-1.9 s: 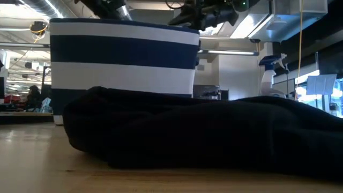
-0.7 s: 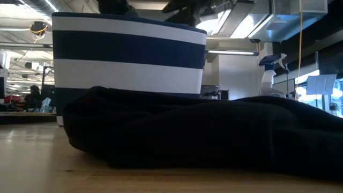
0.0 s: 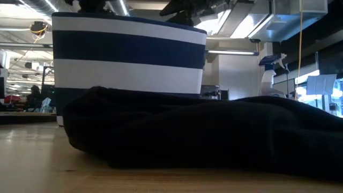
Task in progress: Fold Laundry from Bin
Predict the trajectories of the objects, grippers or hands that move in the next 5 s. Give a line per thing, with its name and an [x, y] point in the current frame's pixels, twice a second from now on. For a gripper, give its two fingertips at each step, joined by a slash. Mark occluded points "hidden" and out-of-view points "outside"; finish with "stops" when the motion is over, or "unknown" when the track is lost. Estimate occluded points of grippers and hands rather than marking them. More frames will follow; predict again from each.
black garment: [214, 134] [214, 134] [214, 134] [214, 134] [214, 134] [214, 134] [214, 134] [214, 134] [212, 134] [200, 134] [199, 135]
robot's left gripper: [107, 36]/[102, 34] [124, 15]/[120, 8] [106, 70]/[103, 68] [122, 44]/[121, 43] outside outside [84, 78]/[97, 57] [92, 128]/[114, 105] [101, 144]/[125, 123] [117, 135]/[137, 114] [121, 144]/[132, 134]
robot's right gripper: [161, 13]/[164, 24] [159, 10]/[162, 20] [162, 6]/[165, 17] outside outside/[227, 2] [261, 2]/[259, 23] [272, 83]/[278, 102] [256, 103]/[264, 121] [243, 114]/[251, 133] [228, 98]/[234, 122] [233, 120]/[237, 130]

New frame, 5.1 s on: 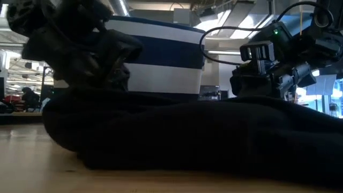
black garment: [199, 136] [224, 118] [229, 47] [208, 8] [160, 11] [149, 10] [137, 15] hidden hidden hidden hidden
robot's left gripper: [132, 137]/[138, 130] [175, 67]/[175, 66] outside outside outside outside outside outside outside [96, 35]/[97, 35] [95, 38]/[100, 37]
robot's right gripper: [234, 122]/[235, 125] [240, 57]/[240, 58] outside outside outside outside outside outside [170, 9]/[170, 9] [163, 49]/[163, 49] [164, 42]/[166, 48]

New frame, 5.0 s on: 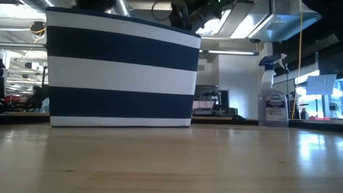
navy and white striped fabric bin: [123, 70] [123, 70] [123, 70] [123, 70] [123, 70] [125, 71] [134, 72] [150, 79] [162, 86] [160, 86] [159, 85]
robot's left gripper: [95, 38]/[100, 37] [97, 8]/[104, 4] [78, 21]/[86, 18] [60, 30]/[69, 29] [59, 50]/[69, 49] [74, 49]/[75, 49] [93, 36]/[94, 36] [115, 52]/[116, 52] [127, 65]/[127, 65] [124, 59]/[128, 57] [135, 9]/[137, 8]
robot's right gripper: [164, 42]/[166, 48] [177, 25]/[182, 33] [185, 43]/[191, 49] [182, 53]/[188, 59] [183, 55]/[189, 60] [182, 56]/[183, 59] [185, 46]/[185, 46] [195, 52]/[195, 52] [201, 65]/[202, 65] [200, 64]/[204, 66] [207, 32]/[209, 34]

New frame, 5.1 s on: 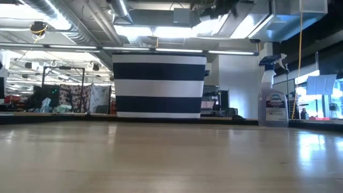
robot's left gripper: [137, 0]/[137, 0] outside outside outside outside outside [85, 11]/[85, 11] stops
robot's right gripper: [210, 20]/[210, 21] outside [242, 1]/[242, 1] [246, 18]/[246, 19] [248, 43]/[248, 44] [272, 7]/[272, 8] [275, 46]/[274, 46] stops

